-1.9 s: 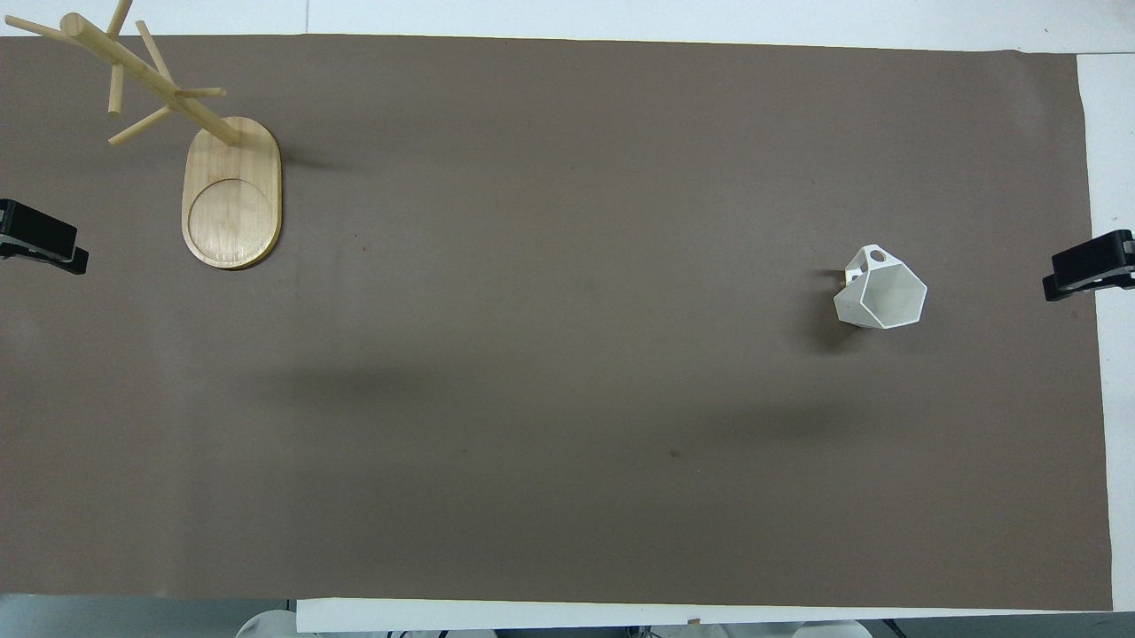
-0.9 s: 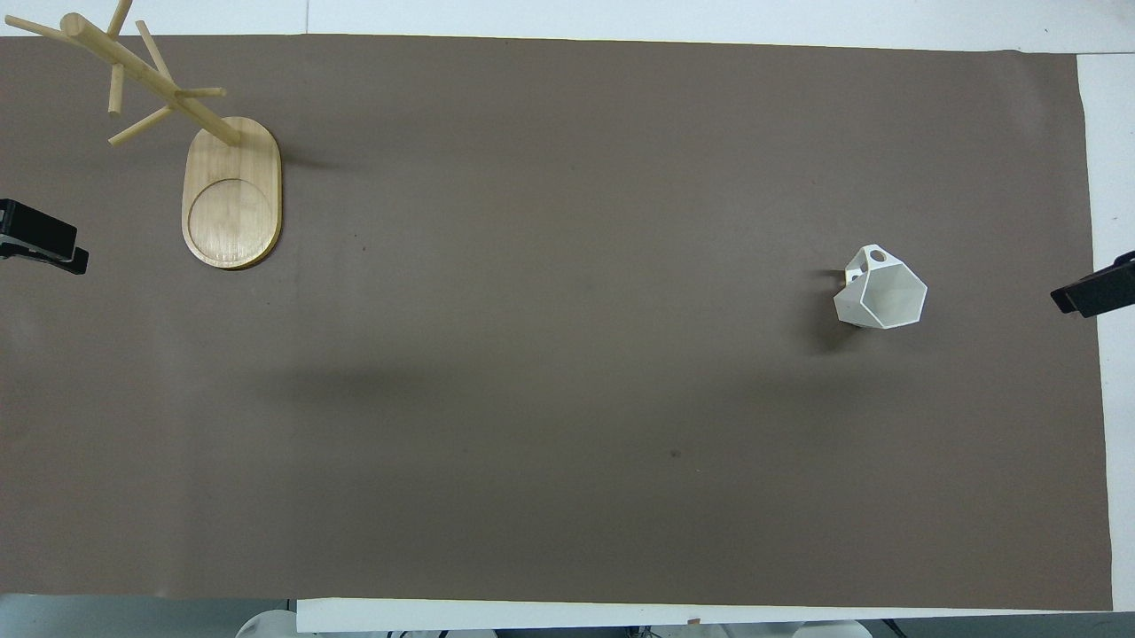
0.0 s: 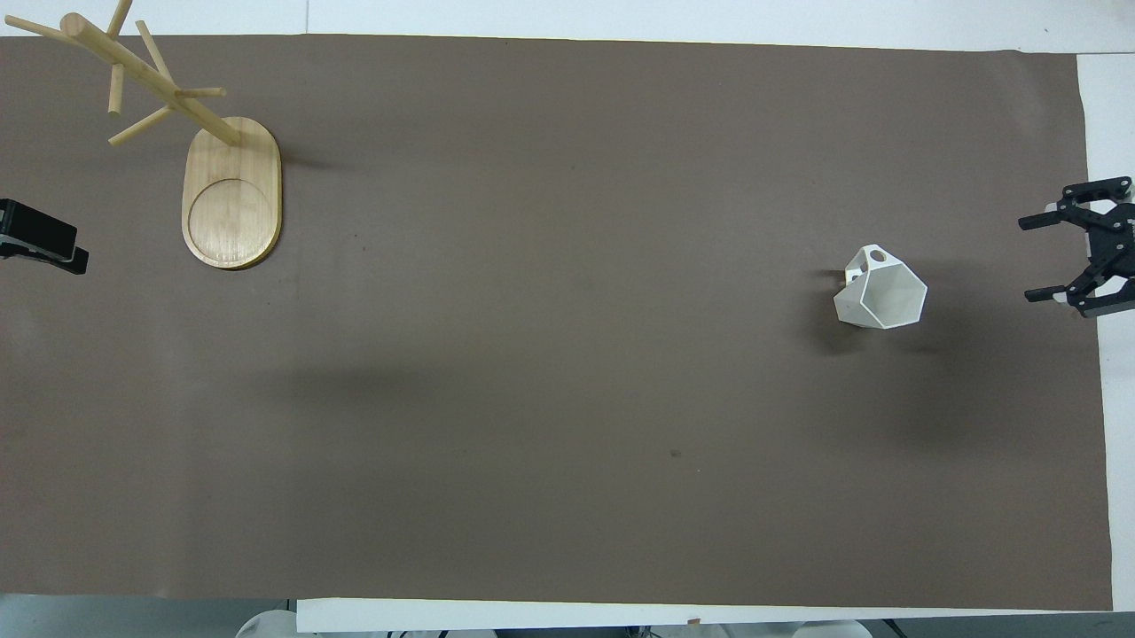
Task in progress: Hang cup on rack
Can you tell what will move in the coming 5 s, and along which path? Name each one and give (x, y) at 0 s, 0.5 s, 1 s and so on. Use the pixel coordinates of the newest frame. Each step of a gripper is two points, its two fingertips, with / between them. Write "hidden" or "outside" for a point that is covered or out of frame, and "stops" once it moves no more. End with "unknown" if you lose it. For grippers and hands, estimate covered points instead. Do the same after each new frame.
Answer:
white hexagonal cup: (881, 289) (881, 289) (881, 289) (881, 289) (878, 290) (873, 290) (860, 285) (762, 227) (586, 195) (478, 215) (446, 236)
robot's left gripper: (90, 270)/outside (90, 270)/outside (90, 270)/outside (90, 270)/outside (90, 271)/outside (91, 276)/outside (87, 283)/outside (84, 281)/outside (285, 262)/(199, 298) (394, 236)/(327, 287) (428, 229)/(369, 273)
robot's right gripper: (1012, 228)/(1019, 294) (958, 254)/(971, 319) (915, 265)/(926, 328) (882, 264)/(891, 326) (859, 265)/(868, 327) (847, 275)/(856, 336) (826, 281)/(835, 330) (738, 214)/(744, 267) (549, 177)/(541, 230) (461, 207)/(447, 260) (441, 221)/(430, 275)

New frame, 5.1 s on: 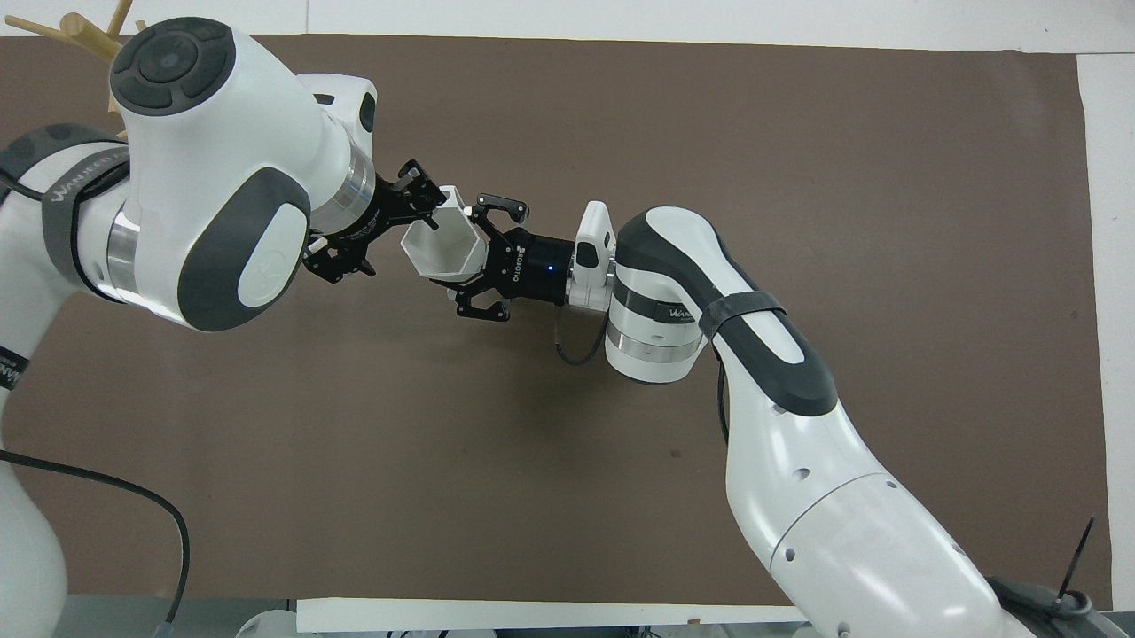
white hexagonal cup: (445, 237) (445, 237) (455, 233) (456, 219) (408, 166) (320, 114) (294, 128) (255, 124) (253, 124) (234, 124) (223, 121)
robot's left gripper: (431, 232)/(375, 274) (434, 254)/(413, 271) (430, 265)/(426, 268) (444, 261)/(441, 264) (392, 195)/(390, 197) (304, 166)/(303, 169) (274, 173)/(272, 175) (237, 166)/(235, 168) (240, 166)/(238, 168) (219, 166)/(218, 169) (212, 157)/(206, 167)
robot's right gripper: (441, 220)/(431, 275) (442, 220)/(432, 274) (447, 217)/(436, 271) (473, 201)/(459, 269) (630, 175)/(627, 244) (825, 201)/(839, 270) (977, 217)/(977, 297) (1069, 241)/(1016, 304) outside/(1042, 288) (1121, 275)/(1019, 280) outside/(1046, 286)

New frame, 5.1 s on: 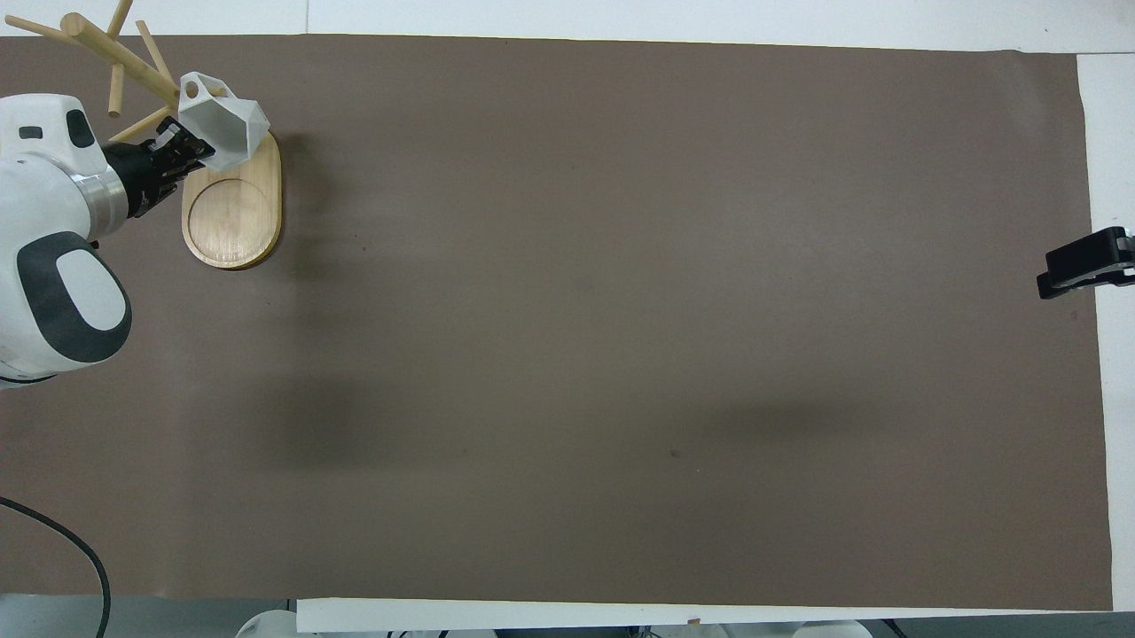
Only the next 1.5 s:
robot's left gripper: (213, 156)/(205, 168) (230, 149)/(194, 198) (165, 201)/(102, 248) (61, 281)/outside

